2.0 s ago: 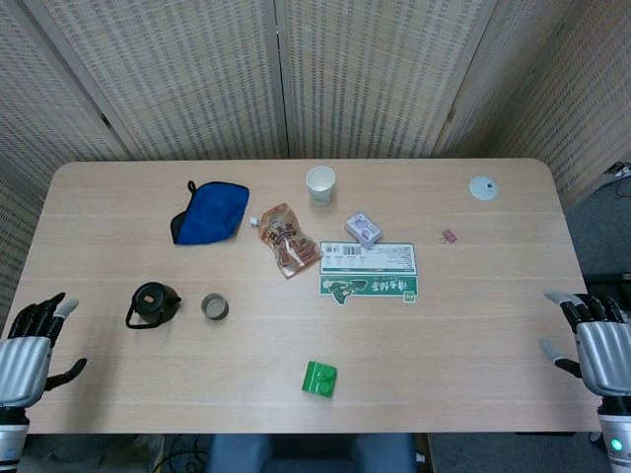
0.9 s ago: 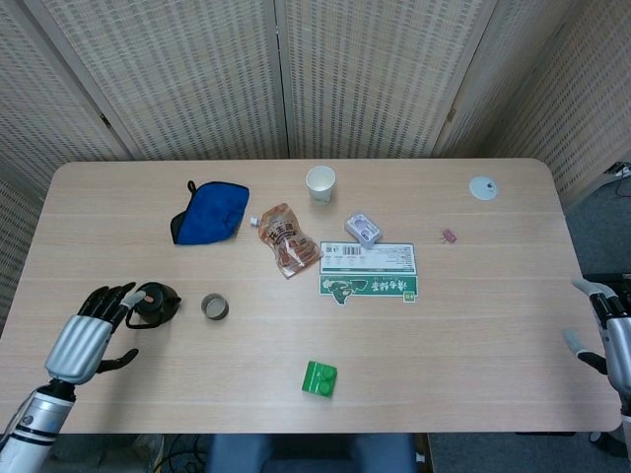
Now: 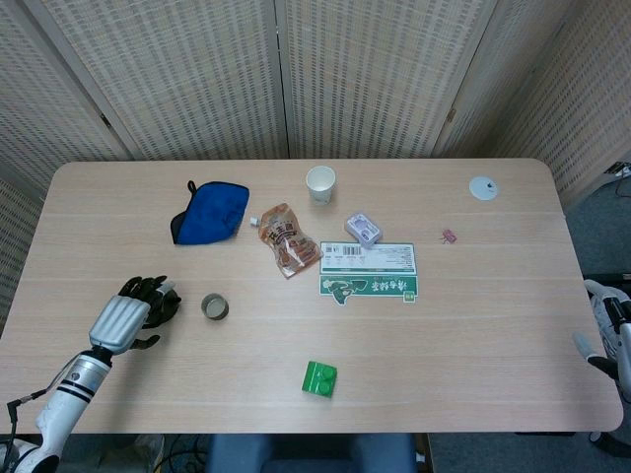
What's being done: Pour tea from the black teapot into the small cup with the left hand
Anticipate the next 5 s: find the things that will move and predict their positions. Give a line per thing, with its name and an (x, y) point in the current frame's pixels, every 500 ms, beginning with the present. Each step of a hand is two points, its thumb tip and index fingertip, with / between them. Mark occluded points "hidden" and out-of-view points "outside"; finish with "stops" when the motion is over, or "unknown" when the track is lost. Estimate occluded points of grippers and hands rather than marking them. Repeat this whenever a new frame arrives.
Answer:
black teapot: (154, 305) (154, 298) (153, 287) (153, 286) (153, 286) (153, 286) (153, 286) (153, 288) (153, 294) (154, 297) (156, 301)
left robot hand: (159, 337)/(175, 284) (151, 317)/(164, 268) (145, 307)/(158, 257) (140, 320)/(148, 286) (138, 325)/(147, 294) (139, 327)/(146, 297) (141, 332)/(144, 302) (142, 338)/(144, 306) (146, 341)/(146, 308) (154, 336)/(150, 303) (178, 313)/(152, 294)
right robot hand: (574, 333)/(585, 282) (573, 334)/(584, 282) (573, 333)/(584, 282) (572, 334)/(583, 282) (576, 336)/(586, 283) (578, 337)/(588, 285) (579, 338)/(589, 286) (579, 339)/(590, 286) (581, 338)/(592, 286) (583, 336)/(596, 285) (586, 335)/(599, 283)

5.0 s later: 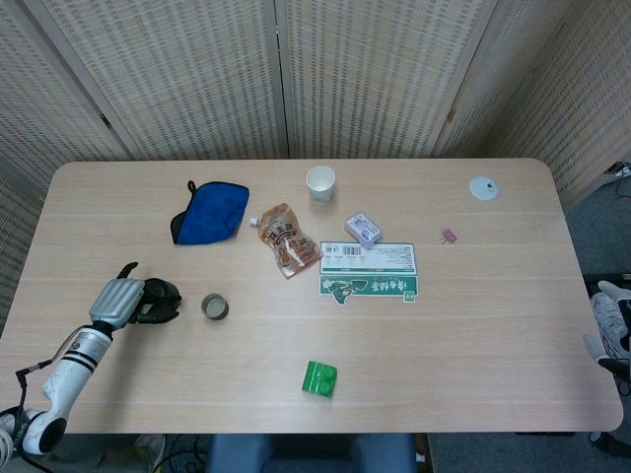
black teapot: (156, 301) (154, 303) (144, 291) (151, 288) (159, 288) (170, 290) (175, 289) (182, 291) stops
left robot hand: (178, 313)/(152, 294) (169, 294)/(142, 290) (155, 285)/(125, 290) (164, 273)/(131, 287) (166, 267)/(140, 286) (176, 271)/(154, 288) (188, 274)/(164, 289) (201, 284)/(175, 290) (205, 287)/(177, 291) (206, 289)/(178, 292) (208, 294)/(181, 294)
right robot hand: (586, 335)/(599, 283) (587, 336)/(600, 284) (587, 338)/(601, 286) (595, 343)/(609, 290) (600, 345)/(616, 293) (605, 348)/(622, 295) stops

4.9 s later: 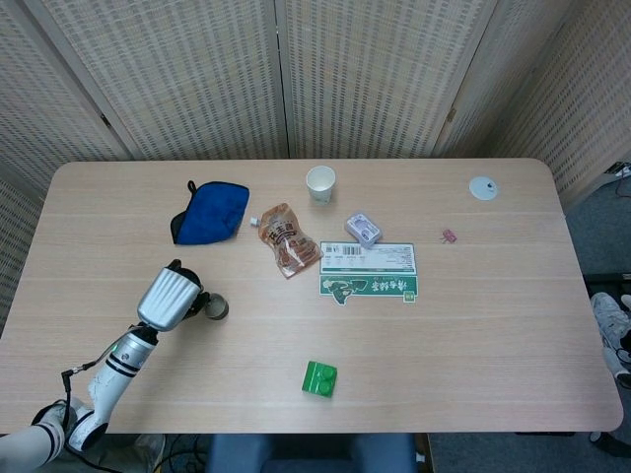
black teapot: (182, 292) (181, 291) (180, 288) (178, 286) (176, 282) (177, 286) (183, 287) (192, 285) (189, 283) (177, 280) (168, 279)
left robot hand: (208, 294)/(180, 294) (210, 297)/(181, 295) (210, 297)/(181, 295) (208, 298)/(180, 295) (205, 299)/(179, 294) (208, 298)/(180, 295) (207, 288)/(179, 290) (205, 276)/(179, 289) (191, 261)/(168, 281) (179, 253)/(157, 273) (177, 255)/(153, 272)

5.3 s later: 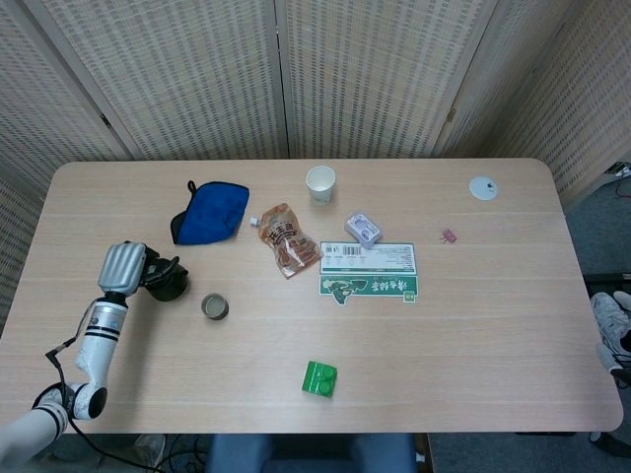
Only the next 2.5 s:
left robot hand: (177, 257)/(151, 272) (185, 262)/(157, 274) (189, 268)/(160, 276) (189, 271)/(167, 267) (188, 273)/(175, 256) (141, 303)/(135, 275)
right robot hand: (598, 344)/(614, 294) (602, 345)/(618, 294) (603, 346)/(620, 294) (601, 346)/(616, 294) (598, 346)/(611, 294) (569, 346)/(573, 305)

